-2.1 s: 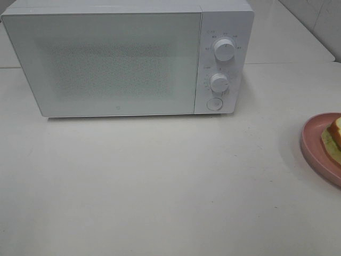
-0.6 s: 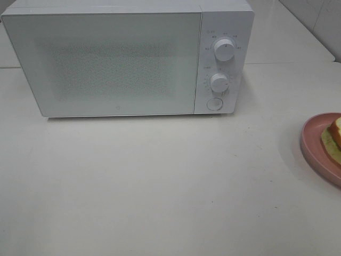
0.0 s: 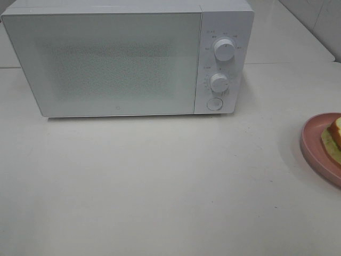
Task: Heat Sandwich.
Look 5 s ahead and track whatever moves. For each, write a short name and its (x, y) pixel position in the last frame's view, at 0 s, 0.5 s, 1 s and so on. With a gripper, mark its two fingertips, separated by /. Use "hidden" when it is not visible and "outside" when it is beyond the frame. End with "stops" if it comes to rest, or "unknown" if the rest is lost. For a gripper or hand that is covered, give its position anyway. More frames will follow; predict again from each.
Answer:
black robot gripper: outside outside outside outside outside outside outside outside (311, 79)/(314, 75) (280, 89)/(283, 86) (250, 100)/(252, 97)

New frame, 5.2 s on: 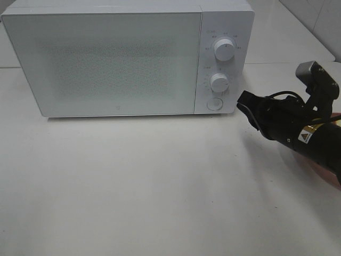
white microwave door: (109, 65) (109, 65) (109, 65) (109, 65) (109, 65) (109, 65) (109, 65) (109, 65) (109, 65) (93, 85) (73, 108)
black robot gripper: (238, 104)/(239, 101) (225, 105)/(227, 103) (215, 106)/(216, 104) (215, 109)/(216, 107) (214, 112)/(214, 110) (210, 108)/(211, 106) (211, 106)/(212, 104) (211, 105)/(211, 103) (208, 105)/(209, 103) stops

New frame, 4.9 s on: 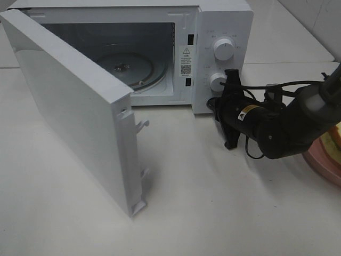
white microwave door: (76, 106) (62, 116) stops
black robot gripper: (207, 105)/(208, 102) (207, 105)/(208, 102) (207, 104)/(208, 101) (210, 103)/(211, 100) (223, 100)/(224, 98) (234, 97)/(234, 94) (235, 89)/(236, 87) (241, 97)/(248, 90) (262, 98)/(281, 91) (287, 92)/(321, 88) (297, 111)/(339, 109)

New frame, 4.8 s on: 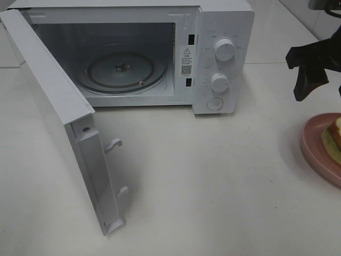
pink plate: (340, 152) (340, 152) (340, 152) (340, 152) (340, 152) (340, 151) (340, 145) hidden hidden (336, 133) (312, 143)
sandwich: (340, 142) (340, 142) (340, 142) (340, 142) (340, 142) (340, 141) hidden hidden hidden hidden (310, 130)
black robot gripper: (298, 100)/(340, 97) (295, 127)/(336, 127) (279, 146)/(316, 147) (289, 153)/(317, 152) (300, 159)/(318, 158) (304, 161)/(315, 156) (318, 155)/(328, 150) (330, 147)/(337, 142) (338, 145)/(340, 139) (339, 145)/(340, 134) (330, 139)/(338, 121)

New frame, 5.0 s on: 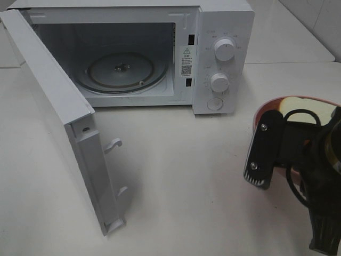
pink plate: (312, 143) (250, 139) (192, 129) (180, 125) (159, 114) (141, 96) (128, 86) (119, 74) (118, 62) (117, 54) (123, 56)
sandwich: (310, 130) (242, 127) (182, 116) (171, 113) (151, 103) (135, 86) (124, 78) (117, 66) (116, 55) (117, 46) (123, 49)
black robot gripper: (330, 139)/(338, 121) (273, 130)/(271, 113) (227, 123)/(222, 104) (212, 120)/(207, 102) (186, 108)/(180, 92) (167, 92)/(161, 77) (152, 84)/(146, 70) (142, 73)/(136, 59) (138, 61)/(134, 48) (136, 52)/(132, 39) (140, 56)/(137, 43)

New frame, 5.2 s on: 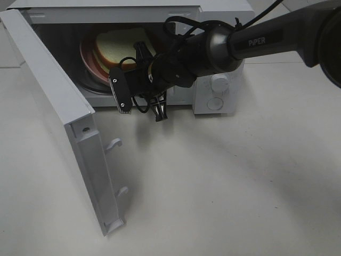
pink plate: (125, 57) (125, 61) (124, 68) stops
sandwich: (126, 50) (126, 56) (126, 63) stops
black robot gripper: (142, 57)/(139, 44) (142, 64)/(138, 45) (143, 74)/(138, 46) (146, 81)/(143, 43) (155, 88)/(152, 46) (164, 94)/(162, 49) (192, 97)/(205, 64) (223, 105)/(256, 85) (272, 119)/(308, 99) (340, 104)/(340, 94) outside

